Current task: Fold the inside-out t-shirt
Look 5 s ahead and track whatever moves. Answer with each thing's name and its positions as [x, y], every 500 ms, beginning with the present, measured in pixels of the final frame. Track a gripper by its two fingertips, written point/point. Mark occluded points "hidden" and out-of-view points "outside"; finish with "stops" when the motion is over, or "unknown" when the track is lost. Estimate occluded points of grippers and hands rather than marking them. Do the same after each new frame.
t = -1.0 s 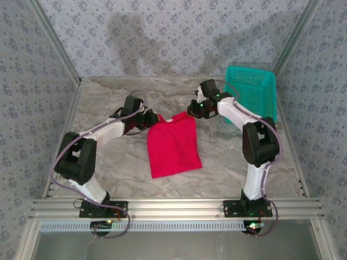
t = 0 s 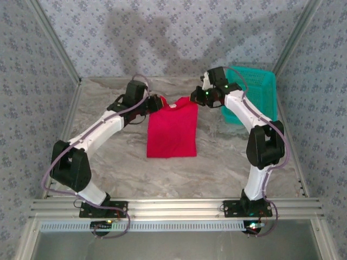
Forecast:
red t-shirt: [172, 129] [170, 128] [167, 127] [165, 126] [165, 126] [166, 127] [168, 127] [170, 127] [170, 119] [167, 101] [167, 101]
robot's left gripper: [160, 103]/[161, 103] [155, 66]/[155, 66] [151, 135]/[151, 135] [148, 115]/[149, 115] [144, 114]/[152, 112] [146, 107]/[151, 105] [162, 125]/[166, 124] [162, 124]/[166, 123] [158, 116]/[163, 114] [153, 98]/[159, 95] [133, 89]/[150, 86]
robot's right gripper: [191, 100]/[192, 100] [190, 61]/[191, 61] [185, 130]/[186, 130] [180, 111]/[181, 112] [183, 113]/[189, 115] [175, 117]/[177, 118] [186, 129]/[188, 130] [181, 121]/[184, 123] [180, 113]/[183, 115] [176, 92]/[181, 97] [188, 83]/[202, 87]

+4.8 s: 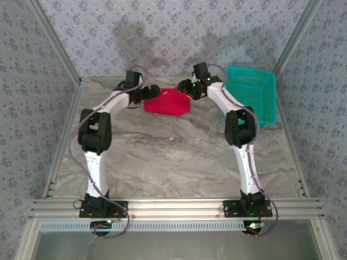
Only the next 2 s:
robot's left gripper: [144, 98]/[158, 92] [117, 106]/[137, 105] [105, 129]/[124, 130] [97, 129]/[117, 129] [99, 128]/[118, 127]
robot's right gripper: [179, 90]/[187, 95] [209, 106]/[230, 106] [239, 131]/[259, 135] [235, 125]/[254, 128] [235, 123]/[254, 125]

